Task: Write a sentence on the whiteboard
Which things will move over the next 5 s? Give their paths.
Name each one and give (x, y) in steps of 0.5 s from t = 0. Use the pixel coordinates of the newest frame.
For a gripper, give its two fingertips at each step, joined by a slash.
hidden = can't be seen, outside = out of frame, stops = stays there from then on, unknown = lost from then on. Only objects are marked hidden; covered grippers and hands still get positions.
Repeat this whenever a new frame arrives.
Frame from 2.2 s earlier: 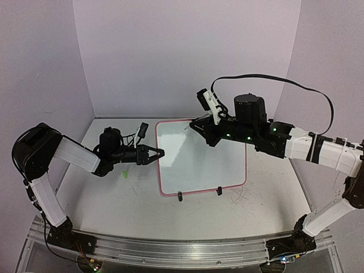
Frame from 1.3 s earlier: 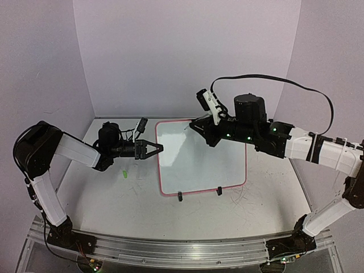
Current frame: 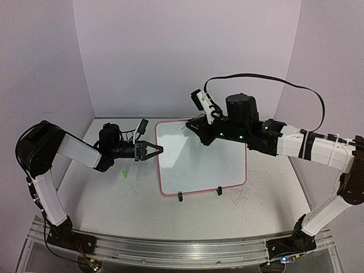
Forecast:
green whiteboard marker: (193, 121) (194, 118) (185, 122) (180, 123) (176, 124) (172, 124) (171, 125) (170, 126) (170, 126) (174, 126) (177, 127)
right gripper: (187, 125)/(189, 121) (187, 123)/(189, 119) (178, 126)/(180, 122) (173, 127)/(175, 123) (168, 128)/(171, 124) (165, 129)/(167, 125) (164, 130)/(167, 126) (163, 131)/(166, 127) (164, 131)/(166, 127) (168, 130)/(170, 126) (170, 131)/(173, 127)

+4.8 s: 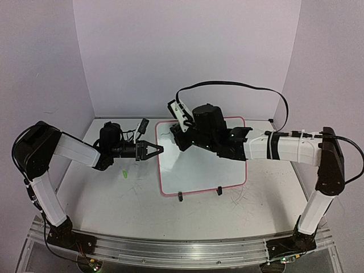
green whiteboard marker: (177, 126) (176, 128) (176, 128) (175, 127) (175, 127) (174, 126) (173, 126) (174, 127) (175, 134) (177, 136) (181, 133)
left gripper: (163, 148)/(163, 151) (163, 148)/(163, 151) (163, 150)/(163, 153) (163, 153)/(163, 156) (164, 158)/(164, 161) stops
right gripper: (171, 130)/(173, 126) (170, 133)/(172, 129) (169, 132)/(171, 128) (168, 132)/(171, 128) (168, 131)/(170, 127) (167, 130)/(169, 126) (167, 131)/(169, 127) (167, 132)/(169, 128) (167, 139)/(170, 135) (170, 140)/(172, 136) (174, 136)/(176, 132)

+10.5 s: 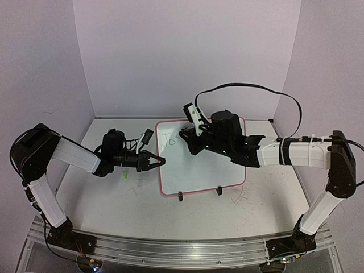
green whiteboard marker: (187, 130) (187, 133) (187, 135) (189, 134) (191, 128) (191, 130) (191, 138) (191, 144) (187, 147) (186, 143) (199, 127)
right gripper: (179, 134)/(181, 130) (179, 137)/(181, 134) (180, 139)/(182, 136) (182, 138)/(184, 135) (183, 132)/(185, 129) (183, 133)/(185, 130) (183, 141)/(185, 138) (183, 148)/(185, 145) (180, 151)/(182, 147) (179, 147)/(182, 143) (193, 130)/(195, 127)

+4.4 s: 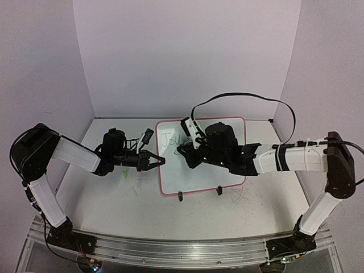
green whiteboard marker: (184, 145) (199, 128) (197, 129) (197, 125) (196, 124) (198, 122) (197, 128) (197, 130) (197, 129) (196, 129) (196, 134)
right gripper: (177, 149)/(180, 146) (192, 131)/(194, 127) (190, 133)/(192, 129) (190, 128)/(192, 125) (189, 128)/(191, 124) (191, 126)/(193, 123) (190, 132)/(192, 128) (190, 134)/(192, 130) (189, 132)/(192, 129) (189, 132)/(192, 129) (189, 137)/(191, 134)

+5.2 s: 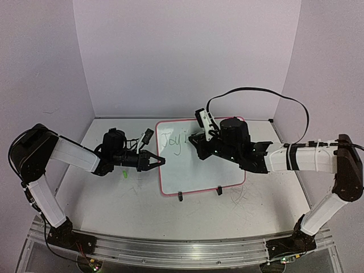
green whiteboard marker: (196, 135) (197, 134) (206, 130) (205, 128) (202, 127) (201, 128) (201, 129) (203, 132) (206, 134) (205, 135) (202, 138)
right gripper: (189, 139)/(191, 135) (189, 137)/(192, 134) (198, 132)/(201, 129) (197, 131)/(200, 128) (195, 130)/(197, 127) (193, 131)/(196, 128) (194, 133)/(196, 129) (196, 135)/(198, 132) (198, 136)/(201, 133) (197, 139)/(200, 135) (195, 141)/(197, 138)

